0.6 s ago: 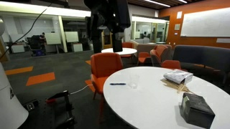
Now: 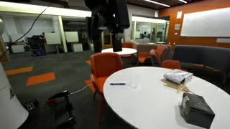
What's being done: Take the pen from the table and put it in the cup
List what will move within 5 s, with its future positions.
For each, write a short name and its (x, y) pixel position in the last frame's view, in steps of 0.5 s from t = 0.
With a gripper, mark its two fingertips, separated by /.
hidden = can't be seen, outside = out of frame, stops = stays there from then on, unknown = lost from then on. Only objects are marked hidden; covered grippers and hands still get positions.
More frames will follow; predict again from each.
dark blue pen: (118, 84) (118, 84) (118, 84) (118, 84) (118, 84) (118, 84) (118, 84) (118, 84) (118, 83) (119, 79) (120, 74)
gripper: (119, 52)/(100, 52) (111, 55)/(101, 52) (111, 63)/(104, 59) (106, 67)/(101, 63) (113, 78)/(111, 72) (120, 84)/(118, 78) (122, 84)/(120, 78) (123, 85)/(122, 82) (122, 84)/(122, 84) (122, 83)/(122, 83) (124, 74)/(124, 74)

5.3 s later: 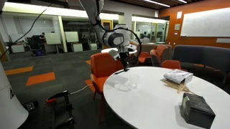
dark blue pen: (122, 72) (127, 69) (136, 64) (137, 65) (135, 66) (131, 65) (129, 65) (131, 67) (132, 70) (133, 72) (133, 76)
gripper: (126, 71)/(126, 71) (131, 68)/(131, 68) (139, 62)/(139, 62) (138, 63)/(138, 63) (135, 63)/(135, 63) (130, 62)/(129, 62) (128, 62)/(128, 62) (130, 64)/(130, 64) (132, 67)/(132, 67) (132, 69)/(132, 69) (133, 70)/(130, 70)

